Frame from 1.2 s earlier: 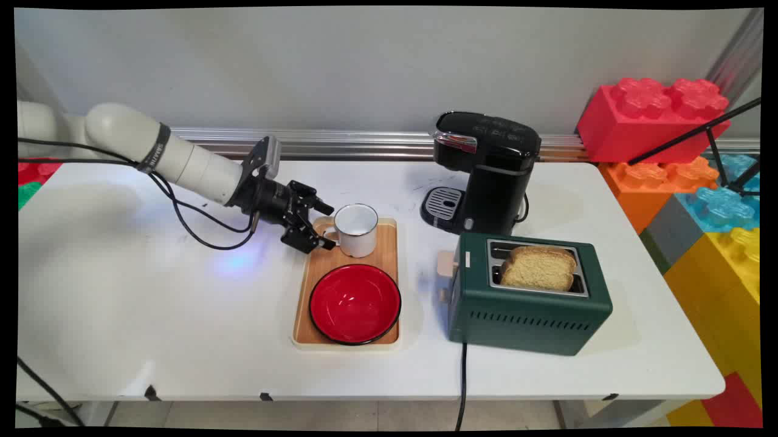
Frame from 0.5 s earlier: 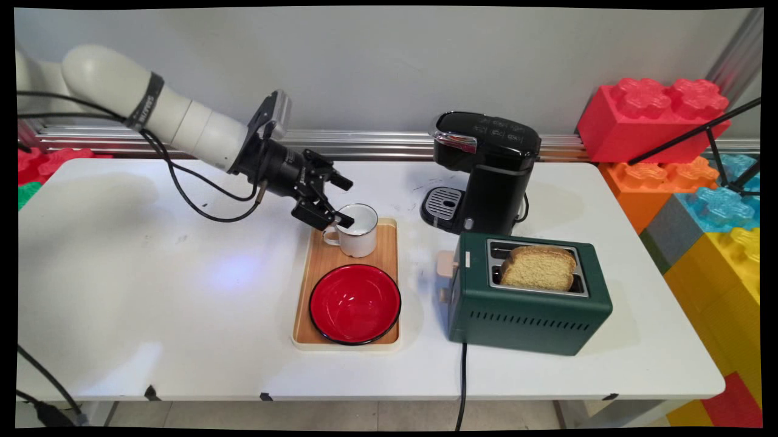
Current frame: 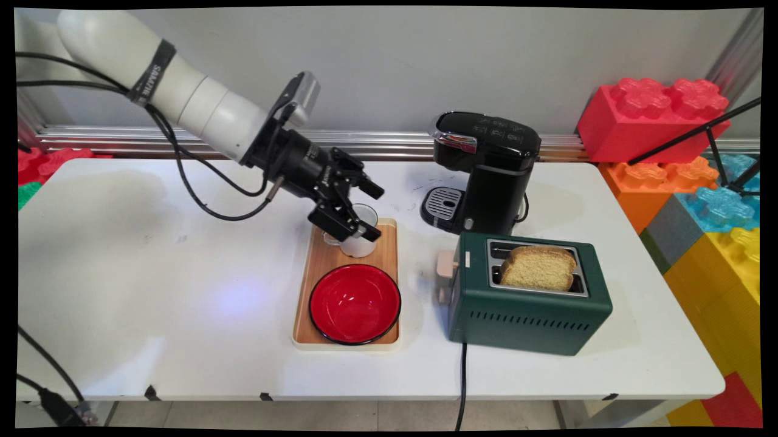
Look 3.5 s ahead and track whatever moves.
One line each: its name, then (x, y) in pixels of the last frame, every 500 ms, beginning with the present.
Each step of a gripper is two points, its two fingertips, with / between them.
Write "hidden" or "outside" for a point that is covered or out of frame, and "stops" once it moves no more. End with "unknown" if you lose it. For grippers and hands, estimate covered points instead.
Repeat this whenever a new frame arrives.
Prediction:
black robot gripper: (378, 235)/(382, 194) (405, 244)/(408, 206) (422, 244)/(424, 225) (432, 245)/(436, 240) (442, 254)/(446, 249) (446, 261)/(450, 257) (446, 266)/(449, 262) (445, 271)/(449, 267)

